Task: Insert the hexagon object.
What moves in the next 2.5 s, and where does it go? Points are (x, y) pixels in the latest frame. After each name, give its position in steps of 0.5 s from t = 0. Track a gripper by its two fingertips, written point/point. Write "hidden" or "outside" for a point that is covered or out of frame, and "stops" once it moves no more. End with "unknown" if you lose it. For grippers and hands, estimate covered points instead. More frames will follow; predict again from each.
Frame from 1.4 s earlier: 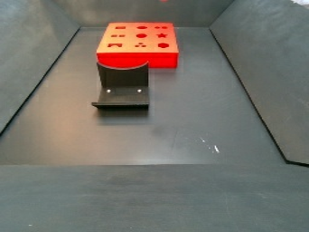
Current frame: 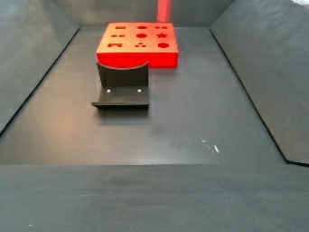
red hexagonal peg: (164, 9) (163, 13) (162, 17) (164, 20) (163, 22) (162, 26)
robot gripper: outside outside outside (157, 0)/(171, 2) (155, 5)/(170, 7) (155, 14)/(169, 16)

